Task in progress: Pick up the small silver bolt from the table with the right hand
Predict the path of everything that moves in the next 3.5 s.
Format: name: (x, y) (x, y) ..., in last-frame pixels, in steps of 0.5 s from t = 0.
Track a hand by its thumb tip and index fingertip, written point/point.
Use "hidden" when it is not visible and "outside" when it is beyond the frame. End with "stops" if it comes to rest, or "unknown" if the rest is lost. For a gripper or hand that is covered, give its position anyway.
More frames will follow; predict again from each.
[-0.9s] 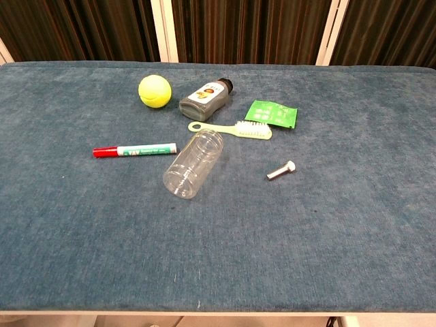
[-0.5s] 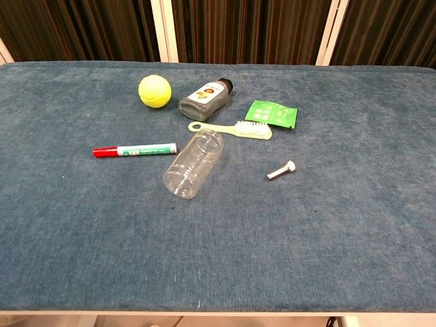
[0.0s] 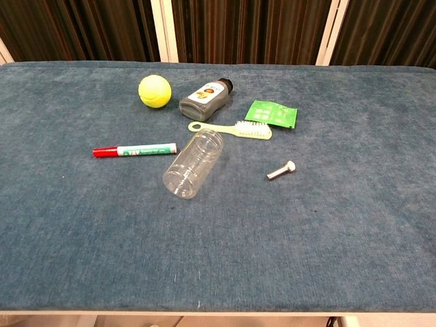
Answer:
small silver bolt: (282, 170) (282, 170) (282, 170) (282, 170) (282, 171) (284, 169) (283, 144) (279, 82)
right robot hand: outside (395, 149)/(386, 123) (349, 161)/(342, 142) (311, 167)/(299, 149) (295, 173)/(287, 159) (288, 175)/(284, 166) (285, 149)/(283, 141) (280, 91)/(278, 78)

